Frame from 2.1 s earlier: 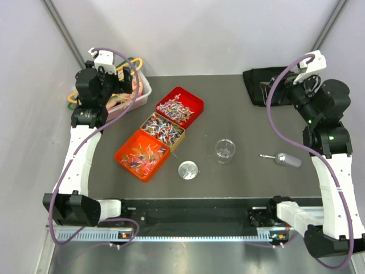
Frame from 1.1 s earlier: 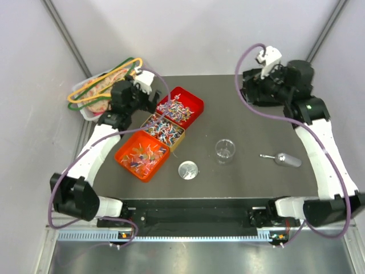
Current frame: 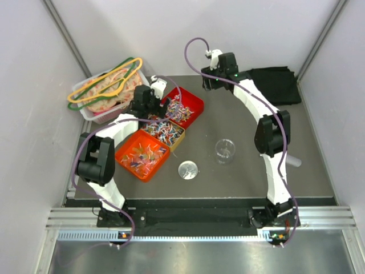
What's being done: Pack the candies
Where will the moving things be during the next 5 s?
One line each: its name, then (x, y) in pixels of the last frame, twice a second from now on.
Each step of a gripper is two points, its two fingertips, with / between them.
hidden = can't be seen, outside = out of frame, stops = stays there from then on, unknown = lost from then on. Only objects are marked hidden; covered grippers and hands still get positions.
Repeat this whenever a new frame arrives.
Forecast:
red candy tray: (180, 107) (180, 107) (180, 107) (180, 107) (180, 107) (180, 107) (189, 105) (198, 104) stops
gold candy tin: (163, 131) (163, 131) (163, 131) (163, 131) (162, 131) (162, 131) (159, 129) (156, 127) stops
robot's left gripper: (148, 100)/(165, 108) (148, 103)/(164, 110) (145, 108)/(161, 116) (138, 111)/(153, 119) (135, 113)/(150, 120) (132, 115)/(147, 122) (127, 115)/(142, 121) (123, 117)/(138, 123) (130, 107)/(146, 114) (129, 114)/(143, 124) (126, 125)/(138, 137)
robot's right gripper: (203, 87)/(214, 83) (199, 94)/(208, 90) (192, 101)/(201, 97) (193, 100)/(200, 98) (196, 99)/(201, 97) (198, 102)/(200, 101) (208, 103)/(209, 102) (220, 102)/(224, 101) (218, 100)/(226, 97) (218, 97)/(227, 94) (219, 95)/(229, 91)

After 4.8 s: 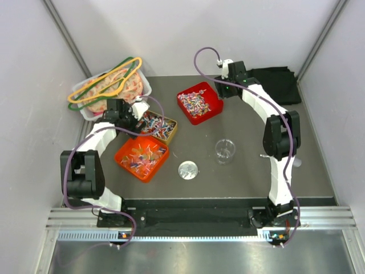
orange candy tray: (141, 156) (138, 154) (136, 152) stops
metal scoop: (284, 159) (284, 159) (284, 159) (284, 159) (284, 159) (284, 159) (284, 159) (283, 160) (280, 154) (274, 132) (263, 99)
robot's left gripper: (128, 121)/(140, 133) (120, 125)/(132, 136) (113, 122)/(127, 132) (133, 103)/(147, 114) (163, 107)/(174, 119) (161, 107)/(173, 118) (157, 106)/(170, 117) (154, 107)/(168, 118) (153, 105)/(167, 116) (164, 100)/(176, 111) (193, 106)/(203, 117)
robot's right gripper: (218, 96)/(227, 92) (220, 96)/(230, 92) (226, 99)/(237, 95) (250, 113)/(262, 106) (273, 156)/(283, 147) (269, 157)/(275, 149) (267, 157)/(271, 149) (267, 159)/(269, 154) (267, 154)/(267, 154) (266, 122)/(266, 122) (264, 78)/(265, 78)

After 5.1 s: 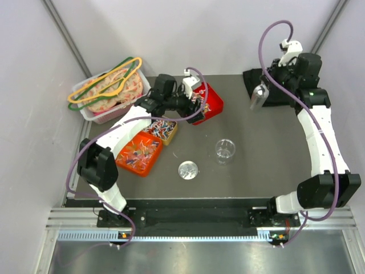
metal scoop: (261, 94) (244, 93) (246, 94) (244, 96) (248, 95) (252, 90) (252, 93) (253, 94) (253, 94) (254, 95) (250, 95)
robot's left gripper: (195, 107)/(205, 118) (211, 114)/(222, 127) (211, 110)/(219, 127) (227, 113)/(229, 129) (228, 102)/(234, 116) (233, 106)/(239, 127) (232, 101)/(239, 123) (233, 96)/(240, 118) (244, 101)/(250, 121) (248, 104)/(250, 110) (247, 103)/(248, 106)
robot's right gripper: (263, 77)/(263, 77) (251, 77)/(251, 77) (251, 75)/(251, 75) (246, 78)/(246, 78) (258, 77)/(258, 77) (263, 73)/(263, 73) (263, 77)/(263, 77) (263, 78)/(263, 78) (262, 76)/(262, 76) (261, 78)/(261, 78) (261, 78)/(260, 80)

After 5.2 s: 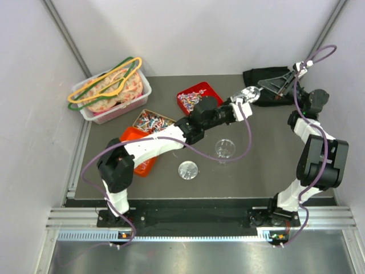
metal scoop: (249, 95) (233, 97) (224, 104) (230, 114) (233, 117) (235, 119) (236, 121) (235, 123) stops
robot's left gripper: (246, 105)/(246, 105) (231, 105)/(231, 105) (219, 113)/(219, 113) (225, 124)/(225, 124) (229, 128)/(229, 128) (229, 129)/(229, 129) (229, 129)/(229, 129) (229, 132)/(229, 132) (228, 133)/(228, 133) (227, 131)/(227, 131) (228, 128)/(226, 133)
robot's right gripper: (259, 82)/(256, 85) (259, 76)/(260, 80) (254, 102)/(263, 94) (260, 120)/(264, 109) (255, 122)/(257, 116) (253, 123)/(254, 118) (251, 125)/(252, 120) (247, 128)/(248, 125) (247, 130)/(248, 126) (249, 127)/(249, 125) (249, 126)/(250, 125)

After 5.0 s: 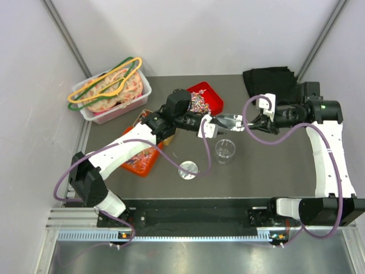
red candy tray: (200, 103) (200, 103) (200, 103) (200, 103) (200, 103) (200, 103) (200, 103) (201, 102) (202, 104) (206, 107) (211, 109)
metal scoop: (233, 123) (238, 113) (246, 89) (250, 82) (249, 82) (246, 85) (241, 91) (237, 93) (234, 98) (223, 102) (215, 104)
robot's left gripper: (228, 128)/(226, 133) (216, 106)/(216, 129) (178, 96)/(185, 116) (168, 84)/(181, 97) (176, 80)/(185, 90) (180, 85)/(188, 92) (183, 88)/(187, 92) (186, 91)/(186, 91) (187, 93)/(187, 93) (192, 95)/(192, 95) (196, 96)/(196, 96)
robot's right gripper: (250, 126)/(250, 125) (252, 119)/(253, 118) (257, 96)/(257, 95) (260, 89)/(261, 88) (258, 90)/(259, 89) (257, 92)/(258, 91) (252, 98)/(253, 97) (248, 100)/(249, 99) (248, 102)/(249, 100) (243, 99)/(244, 98) (238, 98)/(238, 97)

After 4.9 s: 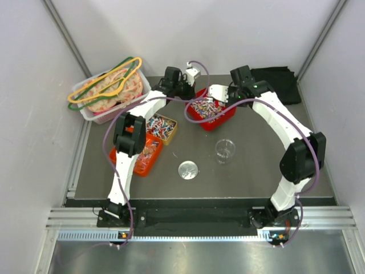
metal scoop: (216, 103) (213, 105) (211, 108) (210, 111) (211, 111) (213, 111) (208, 112) (205, 112) (204, 112) (205, 113) (207, 115)
robot's left gripper: (196, 96)/(196, 96) (197, 97)/(197, 97) (198, 97)/(198, 97) (197, 101)/(197, 101) (196, 101)/(196, 101) (197, 101)/(197, 101) (196, 100)/(196, 100) (195, 100)/(195, 100) (194, 100)/(194, 100) (196, 100)/(196, 100) (196, 99)/(201, 104)
robot's right gripper: (239, 100)/(239, 99) (238, 100)/(237, 99) (234, 100)/(234, 99) (233, 107)/(233, 106) (234, 106)/(234, 105) (237, 104)/(237, 104) (227, 103)/(227, 102) (226, 107)/(226, 106) (224, 112)/(224, 111) (223, 114)/(223, 113) (223, 118)/(223, 117)

